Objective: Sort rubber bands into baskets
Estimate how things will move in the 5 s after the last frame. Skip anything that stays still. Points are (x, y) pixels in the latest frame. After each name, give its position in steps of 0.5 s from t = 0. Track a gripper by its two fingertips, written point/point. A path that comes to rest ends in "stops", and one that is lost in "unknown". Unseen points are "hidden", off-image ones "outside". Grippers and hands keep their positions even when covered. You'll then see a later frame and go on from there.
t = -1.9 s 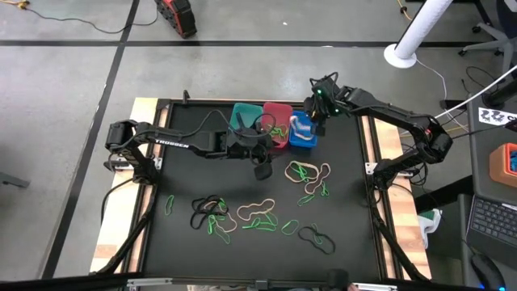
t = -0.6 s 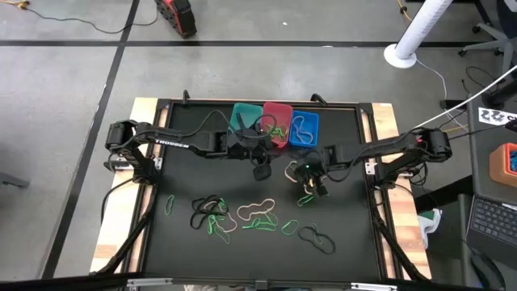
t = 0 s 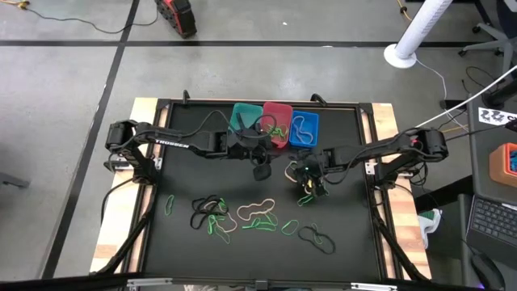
tan rubber band: (301, 171) (301, 171) (300, 171) (299, 154) (300, 142) (302, 131) stops
left gripper: (280, 144)/(280, 154) (278, 147)/(279, 158) (266, 151)/(267, 162) (257, 158)/(258, 170) (256, 171)/(256, 182) (256, 183)/(254, 195) (253, 199)/(248, 209) (251, 208)/(245, 217) (250, 211)/(246, 217) (249, 213)/(247, 215) (259, 208)/(258, 210)
right gripper: (296, 175)/(294, 164) (296, 173)/(294, 167) (291, 171)/(291, 168) (288, 148)/(288, 145) (292, 136)/(292, 133) (296, 124)/(296, 121) (297, 121)/(299, 118) (297, 124)/(300, 117) (300, 123)/(305, 113) (310, 118)/(315, 107) (315, 122)/(318, 111)

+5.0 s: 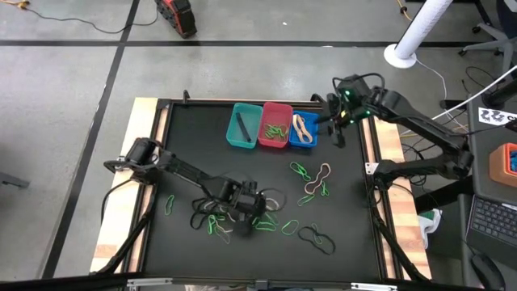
tan rubber band: (264, 207) (281, 181) (297, 131) (298, 127) (300, 128) (301, 135) (300, 139) stops
left gripper: (259, 208)/(258, 210) (282, 176)/(281, 179) (296, 133)/(296, 136) (300, 121)/(300, 124) (303, 121)/(303, 124) (303, 124)/(304, 130) (303, 124)/(304, 136) (304, 129)/(305, 141) (296, 144)/(296, 154) (292, 151)/(291, 162) (292, 151)/(291, 162)
right gripper: (315, 122)/(318, 111) (317, 141)/(319, 129) (313, 137)/(314, 126) (312, 136)/(314, 126) (312, 136)/(313, 125) (312, 136)/(313, 125) (312, 137)/(313, 127) (313, 141)/(313, 131) (308, 161)/(307, 150) (306, 174)/(304, 163) (305, 174)/(303, 166)

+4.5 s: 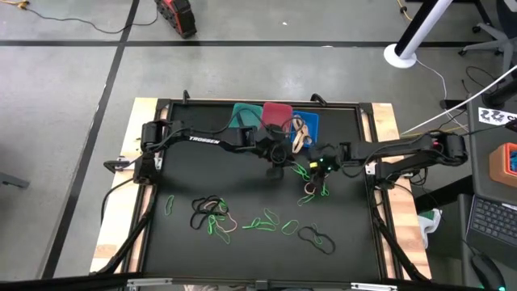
green rubber band: (304, 173) (304, 173) (304, 173) (298, 170) (284, 162) (277, 140) (274, 129) stops
left gripper: (292, 151)/(291, 162) (292, 151)/(291, 162) (292, 151)/(291, 162) (289, 149)/(287, 161) (279, 145)/(278, 156) (273, 146)/(272, 157) (271, 152)/(269, 163) (269, 168)/(266, 178) (266, 189)/(262, 199) (262, 211)/(257, 220) (260, 217)/(255, 225)
right gripper: (306, 174)/(304, 163) (305, 174)/(303, 166) (303, 174)/(302, 169) (297, 170)/(297, 167) (285, 160)/(285, 158) (280, 137)/(281, 135) (278, 127)/(279, 124) (278, 128)/(279, 124) stops

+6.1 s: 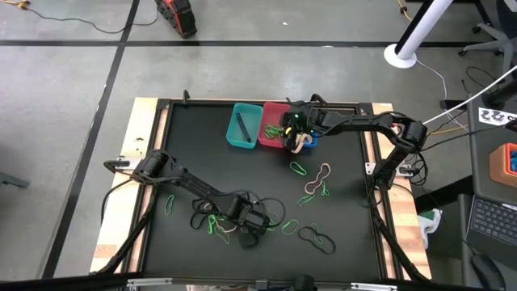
green rubber band: hidden hidden hidden (279, 177) hidden (280, 127) stops
left gripper: (257, 221)/(254, 226) (256, 222)/(254, 225) (270, 197)/(268, 199) (280, 159)/(279, 161) (280, 131)/(280, 134) (279, 123)/(279, 127) (279, 122)/(279, 130) stops
right gripper: (279, 132)/(281, 123) (281, 130)/(283, 120) (294, 129)/(296, 118) (305, 138)/(306, 127) (306, 152)/(305, 142) (302, 165)/(300, 155) (296, 169)/(295, 159) (295, 169)/(293, 161) stops

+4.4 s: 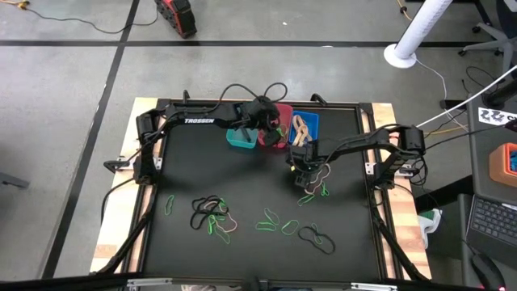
green rubber band: hidden hidden hidden (279, 160) (278, 154) (276, 143) (274, 132) stops
left gripper: (279, 122)/(279, 131) (279, 122)/(279, 131) (279, 127)/(279, 137) (279, 133)/(279, 142) (276, 148)/(275, 158) (271, 170)/(269, 180) (266, 192)/(262, 202) (264, 207)/(260, 217) (265, 217)/(261, 226) (265, 222)/(261, 229) (264, 223)/(261, 228)
right gripper: (295, 168)/(294, 165) (295, 168)/(294, 166) (288, 163)/(288, 161) (282, 159)/(282, 156) (279, 150)/(280, 148) (279, 139)/(280, 136) (279, 127)/(280, 125) (279, 124)/(281, 119) (279, 125)/(282, 118) stops

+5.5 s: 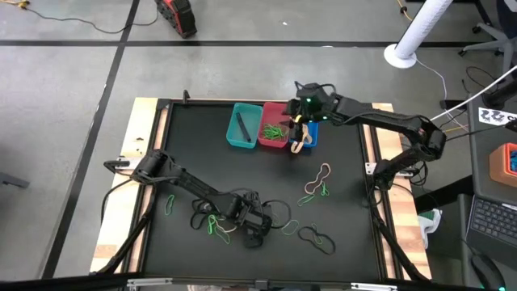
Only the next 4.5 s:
green rubber band: (324, 189) (324, 189) (324, 189) (324, 189) (324, 189) (324, 189) hidden hidden hidden (310, 188)
left gripper: (263, 224)/(262, 226) (270, 184)/(269, 187) (276, 144)/(276, 147) (275, 127)/(275, 129) (279, 124)/(280, 133) (279, 124)/(280, 134) (279, 124)/(280, 134) (281, 128)/(281, 138) (283, 135)/(283, 146) (285, 143)/(284, 153)
right gripper: (279, 123)/(283, 113) (297, 149)/(298, 139) (315, 175)/(313, 166) (322, 189)/(319, 179) (322, 192)/(318, 182) (322, 192)/(318, 184) (320, 192)/(317, 185) (319, 191)/(317, 187) stops

